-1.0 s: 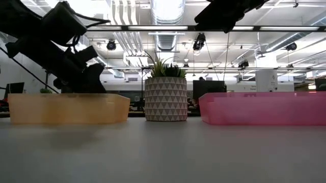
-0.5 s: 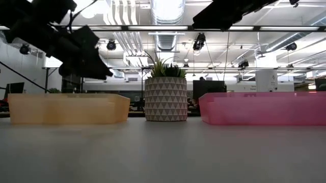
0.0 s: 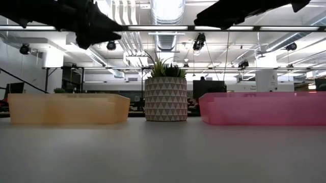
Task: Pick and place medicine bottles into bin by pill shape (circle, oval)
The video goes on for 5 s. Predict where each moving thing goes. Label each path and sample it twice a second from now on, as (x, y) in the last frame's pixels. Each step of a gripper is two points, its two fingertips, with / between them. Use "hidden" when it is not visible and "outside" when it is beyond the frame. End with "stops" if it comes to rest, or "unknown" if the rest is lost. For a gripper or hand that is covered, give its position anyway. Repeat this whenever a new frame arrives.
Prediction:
robot's left gripper: (120, 37)/(122, 30) (123, 15)/(124, 8) (117, 0)/outside (116, 0)/outside (107, 3)/outside (99, 4)/(98, 3) (91, 12)/(91, 12) (79, 18)/(79, 18) (83, 45)/(83, 45) (83, 49)/(83, 49) (83, 49)/(83, 49)
robot's right gripper: (195, 17)/(193, 22) (215, 8)/(212, 15) outside/(220, 7) outside/(228, 2) (237, 6)/(235, 13) (242, 9)/(239, 15) (249, 16)/(247, 21) (258, 22)/(255, 25) (254, 37)/(252, 40) (253, 42)/(251, 51) (253, 43)/(251, 51)

